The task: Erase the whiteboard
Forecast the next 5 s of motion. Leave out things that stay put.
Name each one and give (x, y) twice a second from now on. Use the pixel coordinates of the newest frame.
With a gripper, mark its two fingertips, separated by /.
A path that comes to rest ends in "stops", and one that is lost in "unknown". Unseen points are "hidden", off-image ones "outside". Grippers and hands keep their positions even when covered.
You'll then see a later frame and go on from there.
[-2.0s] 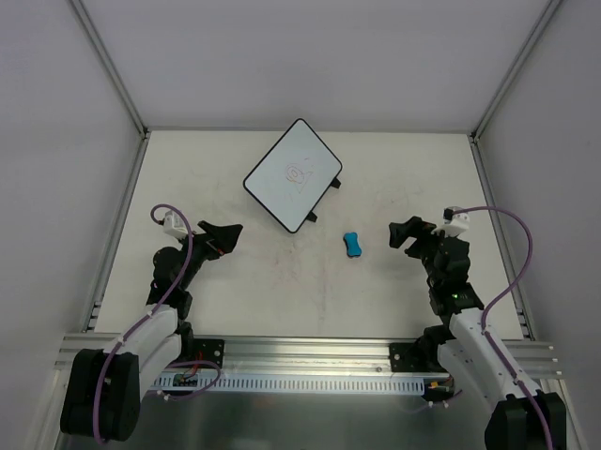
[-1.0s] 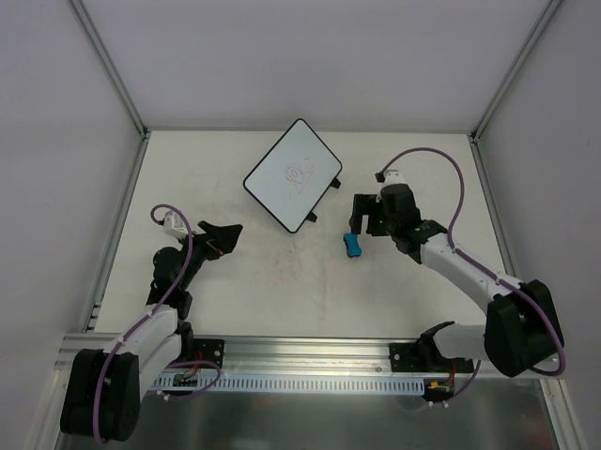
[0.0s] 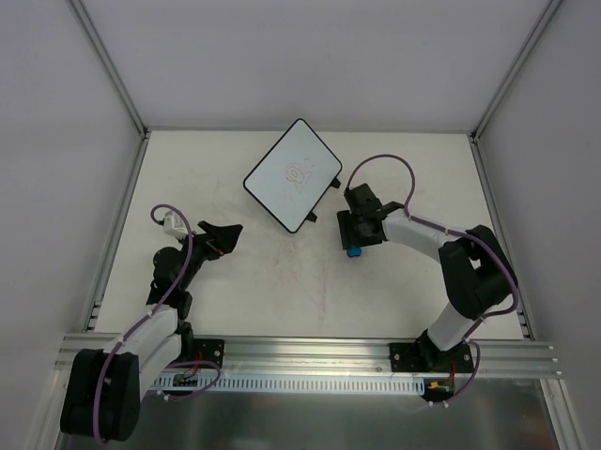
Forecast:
blue bone-shaped eraser: (352, 245) (352, 245) (344, 224) (323, 172) (320, 136) (314, 135) (313, 135) (311, 139) (302, 142) (300, 142) (298, 145)
left gripper: (242, 226)/(200, 222) (242, 226)/(200, 222) (245, 218)/(203, 213) (251, 197)/(211, 190) (246, 184)/(208, 174) (250, 184)/(211, 173) (264, 179)/(227, 168) (264, 177)/(234, 171) (263, 177)/(254, 178) stops
right gripper: (346, 249)/(361, 247) (347, 247)/(359, 244) (339, 226)/(350, 223) (320, 175)/(329, 172) (317, 137)/(325, 136) (311, 135)/(320, 135) (310, 135)/(319, 135) (308, 139)/(316, 139) (300, 142)/(308, 142) (299, 142)/(306, 142) (295, 144)/(303, 145)

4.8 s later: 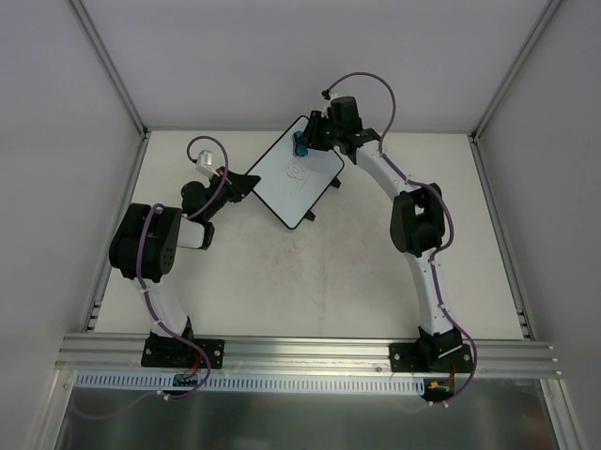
blue bone-shaped eraser: (300, 143) (296, 146) (297, 146) (321, 158) (317, 161) (290, 166) (271, 171) (287, 168) (310, 171) (318, 172) (304, 177)
right gripper: (298, 143)/(305, 143) (293, 145)/(302, 146) (294, 145)/(302, 146) (319, 156)/(326, 159) (315, 160)/(323, 162) (287, 167)/(295, 165) (268, 172)/(276, 169) (284, 169)/(292, 167) (307, 170)/(316, 172) (316, 170)/(324, 173) (301, 176)/(310, 178)

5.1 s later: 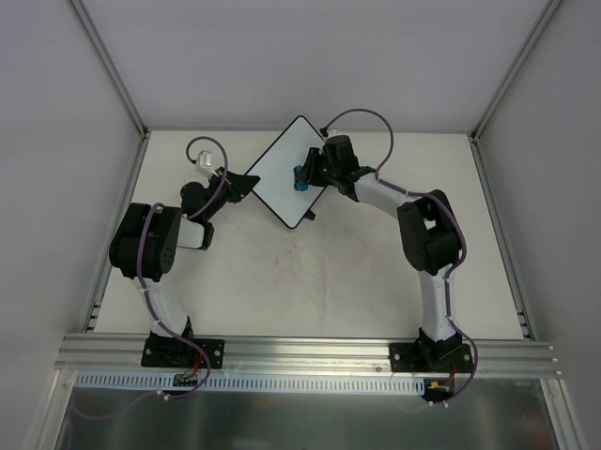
blue bone-shaped eraser: (300, 178) (284, 185) (276, 190) (291, 192) (297, 194) (303, 197) (307, 177) (328, 192) (345, 215) (349, 224) (347, 229)
left gripper: (260, 177)/(256, 179) (260, 177)/(256, 179) (260, 177)/(256, 179) (260, 177)/(256, 179) (260, 177)/(256, 179) (261, 177)/(256, 179) (261, 177)/(256, 179) (261, 178)/(256, 180) (261, 179)/(256, 181) (261, 182)/(252, 182) (264, 188)/(235, 179)
right gripper: (298, 177)/(306, 179) (281, 185)/(289, 184) (274, 191)/(281, 189) (287, 192)/(296, 193) (294, 193)/(303, 194) (301, 196)/(309, 198) (304, 177)/(312, 177) (323, 194)/(334, 192) (339, 218)/(352, 216) (343, 226)/(357, 224) (336, 226)/(361, 225)

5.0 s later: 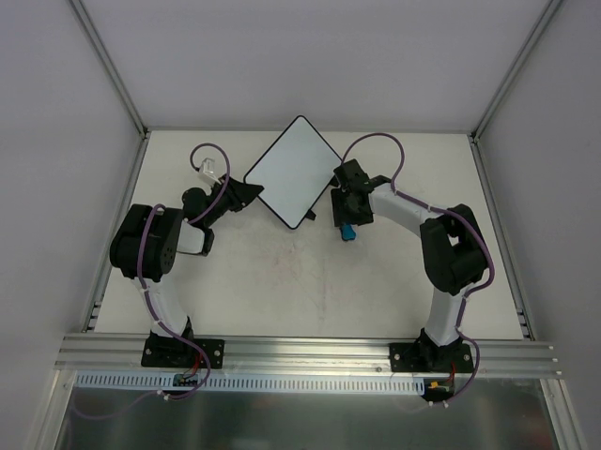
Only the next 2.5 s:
left gripper: (264, 188)/(235, 179) (269, 189)/(231, 174) (262, 198)/(222, 188) (252, 211)/(209, 205) (245, 222)/(216, 218) (241, 226)/(218, 223)
right gripper: (336, 226)/(361, 225) (332, 227)/(365, 224) (339, 235)/(360, 234) (347, 250)/(365, 250) (355, 262)/(371, 263) (357, 263)/(373, 264)

